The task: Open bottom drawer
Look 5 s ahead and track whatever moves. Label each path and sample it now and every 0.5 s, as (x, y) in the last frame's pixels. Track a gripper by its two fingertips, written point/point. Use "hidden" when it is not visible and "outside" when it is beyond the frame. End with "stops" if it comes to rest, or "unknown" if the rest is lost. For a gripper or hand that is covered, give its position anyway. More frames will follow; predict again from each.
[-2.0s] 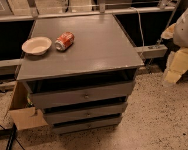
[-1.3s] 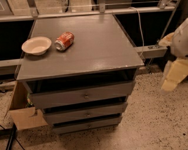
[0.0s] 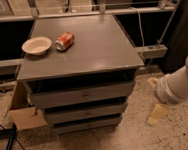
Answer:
robot gripper with yellow fingers: (148, 80)/(149, 125) (145, 88)/(145, 130) (143, 93)/(143, 135) (141, 97)/(142, 139) (139, 102)/(140, 142) (136, 107)/(137, 145) (132, 111)/(133, 147) (130, 114)/(131, 148) (130, 115)/(131, 148) (125, 117)/(129, 149) (123, 118)/(127, 149)

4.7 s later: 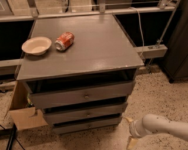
robot gripper with yellow fingers: (124, 117)/(128, 149) (122, 119)/(126, 149) (121, 120)/(125, 149) (121, 121)/(124, 149) (118, 121)/(122, 148) (114, 121)/(118, 146) (110, 120)/(115, 145) (107, 120)/(114, 144) (107, 119)/(113, 144) (107, 118)/(113, 143) (107, 117)/(112, 141)

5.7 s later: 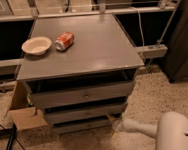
gray drawer with round knob: (88, 123) (88, 123) (88, 123) (88, 123) (88, 123) (88, 123) (88, 124) (88, 125) (88, 127) (88, 128) (88, 129)
robot gripper with yellow fingers: (107, 115)/(111, 139) (108, 115)/(111, 136) (109, 115)/(111, 136) (109, 116)/(110, 135) (109, 116)/(110, 136) (109, 116)/(111, 137) (109, 116)/(112, 139) (110, 118)/(113, 141) (111, 119)/(115, 143) (112, 121)/(115, 145) (112, 122)/(116, 147)

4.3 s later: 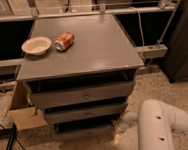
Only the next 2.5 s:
gray drawer with round knob: (88, 127) (88, 128) (88, 129) (88, 131) (88, 132) (89, 134)
robot gripper with yellow fingers: (112, 120)/(115, 144) (112, 122)/(116, 147) (113, 124)/(117, 149) (114, 126)/(118, 149) (116, 128)/(119, 149) (117, 131)/(121, 149)

